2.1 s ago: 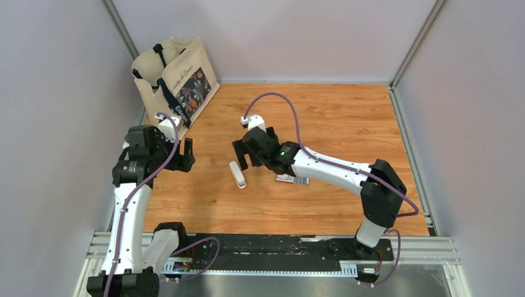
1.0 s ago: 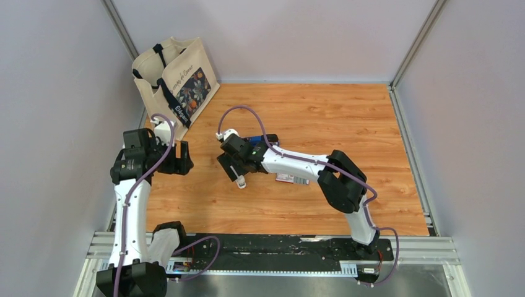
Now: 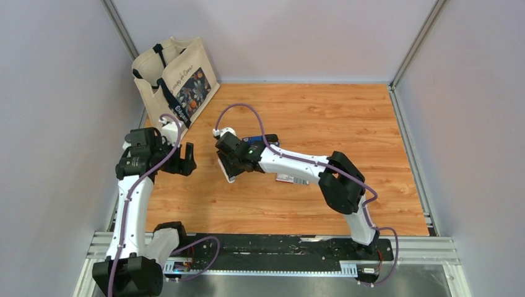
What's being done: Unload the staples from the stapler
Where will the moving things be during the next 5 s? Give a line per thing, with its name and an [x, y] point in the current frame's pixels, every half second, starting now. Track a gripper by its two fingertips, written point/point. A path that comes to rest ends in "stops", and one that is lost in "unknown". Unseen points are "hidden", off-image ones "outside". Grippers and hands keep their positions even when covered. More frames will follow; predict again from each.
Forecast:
white stapler: [226, 170] [225, 158] [223, 159] [223, 158] [225, 158] [230, 164] [235, 168] [236, 169] [228, 167] [227, 181] [216, 177]
robot's left gripper: [177, 161]/[196, 166] [190, 162]/[207, 170] [205, 167]/[218, 180] [209, 167]/[216, 175] [211, 172]/[213, 175] [210, 174]/[211, 176] [210, 169]/[211, 170] [211, 165]/[215, 172] [203, 145]/[216, 158] [188, 139]/[205, 147] [179, 137]/[199, 144]
robot's right gripper: [229, 172]/[235, 169] [229, 163]/[235, 162] [225, 162]/[231, 161] [224, 163]/[229, 162] [224, 164]/[229, 164] [232, 175]/[236, 173] [238, 181]/[242, 179] [240, 181]/[244, 179] [231, 168]/[236, 166] [227, 185]/[232, 181] [213, 184]/[227, 175]

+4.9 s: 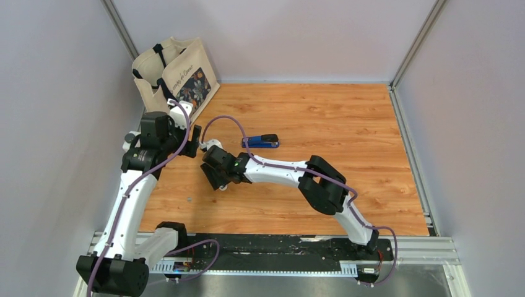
blue and black stapler: [260, 142] hidden [260, 142] [260, 142] [259, 143] [260, 150] [252, 165] stops
robot's left gripper: [178, 137]/[198, 143] [183, 139]/[202, 145] [190, 144]/[208, 152] [194, 147]/[211, 157] [194, 150]/[210, 160] [201, 153]/[216, 165] [216, 159]/[230, 170] [212, 150]/[227, 163] [204, 150]/[221, 163] [195, 147]/[211, 156] [193, 149]/[204, 156]
robot's right gripper: [214, 183]/[226, 176] [227, 159]/[244, 149] [261, 144]/[277, 130] [261, 150]/[274, 135] [267, 147]/[273, 140] [267, 155]/[272, 152] [253, 165]/[258, 163] [256, 168]/[261, 166] [254, 172]/[274, 166] [260, 148]/[268, 145] [253, 164]/[267, 157]

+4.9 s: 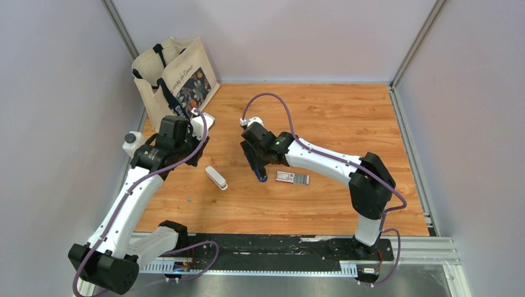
blue and black stapler: [256, 164] [256, 164] [256, 164] [255, 164] [250, 149] [252, 148] [253, 145] [256, 145] [259, 149] [263, 158] [273, 170]
robot's left gripper: [196, 151]/[202, 154] [189, 150]/[207, 161] [189, 150]/[207, 162] [191, 149]/[209, 160] [212, 152]/[227, 164] [236, 158]/[248, 169] [243, 162]/[250, 169] [248, 166]/[252, 170] [244, 163]/[245, 166] [238, 160]/[239, 162] [242, 153]/[242, 155]
robot's right gripper: [254, 163]/[266, 157] [253, 169]/[267, 161] [254, 169]/[263, 164] [255, 168]/[260, 166] [252, 154]/[258, 153] [251, 152]/[257, 153] [251, 151]/[256, 152] [253, 155]/[258, 157] [255, 162]/[260, 163] [261, 174]/[266, 173] [273, 188]/[277, 187]

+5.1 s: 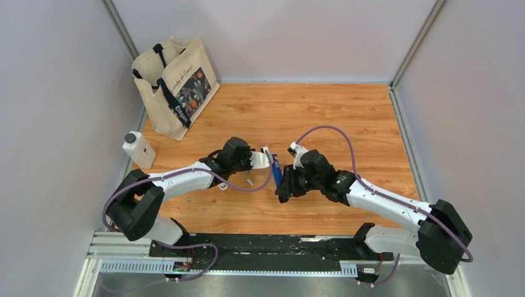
blue and black stapler: [276, 173] [279, 160] [276, 134] [268, 131] [261, 139] [257, 148] stops
grey staple strip: [250, 181] [241, 191] [241, 191] [241, 191] [241, 191] [241, 191] hidden hidden hidden hidden hidden
grey staple strip: [248, 173] [231, 185] [231, 185] [231, 185] hidden hidden hidden hidden hidden hidden hidden
robot's left gripper: [242, 154]/[243, 156] [244, 156]/[244, 158] [234, 149]/[240, 158] [229, 162]/[233, 170] [232, 174]/[234, 183] [237, 177]/[237, 187] [239, 186]/[236, 194] [244, 187]/[238, 195] [252, 181]/[239, 196] [258, 179]/[246, 194] [266, 170]/[256, 186]
robot's right gripper: [276, 193]/[281, 192] [276, 185]/[281, 184] [279, 142]/[285, 142] [268, 133]/[274, 132] [265, 142]/[270, 140] [256, 155]/[272, 147] [273, 145]/[293, 140] [280, 156]/[301, 153] [281, 154]/[302, 152] [285, 153]/[305, 150] [290, 154]/[308, 152]

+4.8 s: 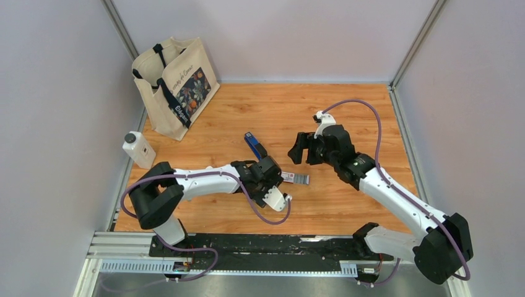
robot's left gripper: [265, 172]/[254, 188] [257, 179]/[246, 196] [253, 190]/[240, 204] [251, 185]/[243, 196] [247, 190]/[243, 196] [248, 190]/[244, 196] [246, 193]/[245, 194] [252, 181]/[252, 183] [259, 179]/[258, 181] [268, 184]/[268, 186] [270, 187]/[270, 189]
robot's right gripper: [289, 153]/[308, 151] [290, 154]/[308, 152] [291, 153]/[307, 152] [293, 152]/[307, 151] [294, 152]/[307, 151] [294, 153]/[307, 152] [295, 154]/[307, 153] [291, 159]/[303, 158] [286, 166]/[297, 167] [285, 173]/[295, 173] [281, 174]/[292, 174]

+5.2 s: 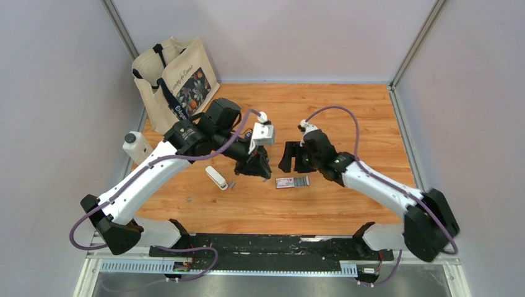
grey staple strip: [266, 179] [275, 154] [276, 153] [277, 153] [277, 153] [277, 153] hidden hidden hidden hidden hidden
robot's left gripper: [271, 173]/[271, 175] [278, 145]/[278, 146] [278, 146]/[278, 146] [278, 146]/[278, 146] [278, 146]/[278, 146] [275, 143]/[276, 149] [252, 139]/[258, 151] [241, 151]/[248, 164] stops
robot's right gripper: [279, 166]/[295, 166] [278, 167]/[285, 159] [276, 158]/[280, 151] [274, 155]/[277, 150] [274, 153]/[275, 151] [277, 156]/[278, 155] [290, 178]/[292, 177] [296, 180]/[299, 179] stops

